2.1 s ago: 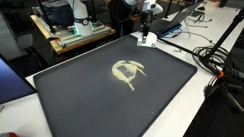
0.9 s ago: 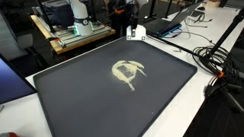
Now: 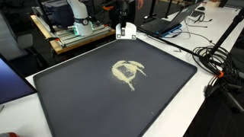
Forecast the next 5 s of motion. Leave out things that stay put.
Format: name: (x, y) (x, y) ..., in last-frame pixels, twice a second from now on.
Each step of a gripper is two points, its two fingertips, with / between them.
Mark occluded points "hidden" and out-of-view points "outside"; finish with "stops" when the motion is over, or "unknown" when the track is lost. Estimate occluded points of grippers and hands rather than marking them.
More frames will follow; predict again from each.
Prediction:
white plastic scraper: (126, 32) (123, 33) (124, 30) (126, 26) (129, 28) (125, 37) (121, 47) (118, 55) (117, 59) (115, 59) (110, 61)
gripper: (124, 35)/(124, 36) (120, 37)/(120, 37) (122, 34)/(122, 34) (123, 32)/(123, 32) (128, 29)/(128, 29) (122, 32)/(122, 32) (120, 45)/(120, 45) (117, 56)/(118, 55) (117, 58)/(117, 57) (117, 58)/(117, 57) (113, 59)/(114, 59)

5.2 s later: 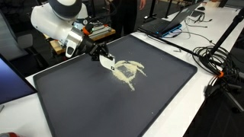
white plastic scraper: (108, 62) (107, 59) (107, 56) (107, 53) (108, 51) (111, 47) (114, 45) (119, 45) (114, 46) (112, 46) (115, 43)
gripper: (111, 60)/(112, 60) (110, 60)/(111, 59) (112, 55)/(112, 54) (112, 50)/(112, 50) (113, 49)/(113, 49) (113, 48)/(114, 47) (114, 47)/(115, 47) (116, 49)/(117, 48) (114, 50)/(114, 50) (107, 51)/(108, 51) (113, 47)/(113, 47)

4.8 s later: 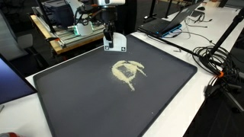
white plastic scraper: (115, 43) (116, 43) (117, 49) (119, 55) (121, 61) (120, 65) (119, 68) (119, 71) (119, 75) (119, 72) (120, 60)
gripper: (112, 48)/(112, 47) (112, 47)/(112, 47) (114, 47)/(114, 47) (117, 55)/(117, 55) (117, 65)/(117, 65) (115, 71)/(115, 71) (115, 73)/(115, 73) (115, 75)/(116, 75) (116, 79)/(116, 79) (115, 80)/(115, 79) (114, 67)/(114, 67)

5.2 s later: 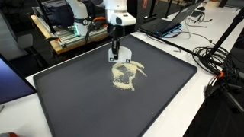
white plastic scraper: (120, 55) (126, 42) (132, 32) (136, 29) (137, 28) (141, 29) (146, 31) (148, 32) (148, 33) (148, 34) (145, 31)
gripper: (116, 60)/(116, 59) (124, 45)/(124, 45) (129, 36)/(129, 36) (133, 34)/(133, 34) (133, 33)/(133, 33) (138, 32)/(138, 32) (143, 35)/(143, 35) (146, 35)/(146, 35) (146, 37)/(146, 37) (144, 38)/(144, 38) (140, 36)/(141, 36)

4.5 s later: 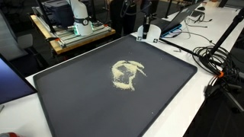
white plastic scraper: (149, 34) (145, 32) (142, 32) (136, 38) (128, 42) (124, 46) (122, 52) (119, 58) (115, 64) (109, 64) (101, 63)
gripper: (144, 38)/(144, 38) (141, 36)/(141, 36) (138, 36)/(138, 36) (132, 43)/(132, 43) (123, 46)/(123, 45) (119, 47)/(120, 47) (117, 53)/(117, 53) (117, 59)/(118, 58) (115, 65)/(116, 65) (109, 66)/(110, 66) (104, 62)/(104, 61)

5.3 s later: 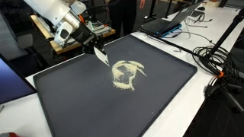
white plastic scraper: (101, 56) (103, 49) (105, 41) (110, 35) (116, 29) (122, 25) (125, 28) (124, 42) (120, 53) (118, 61) (118, 64)
gripper: (104, 55)/(104, 55) (105, 49)/(106, 49) (108, 43)/(109, 43) (112, 37)/(113, 36) (115, 33)/(116, 33) (120, 28)/(120, 28) (122, 33)/(122, 33) (120, 46)/(121, 46) (116, 57)/(116, 57) (115, 64)/(115, 64) (115, 68)/(115, 68)

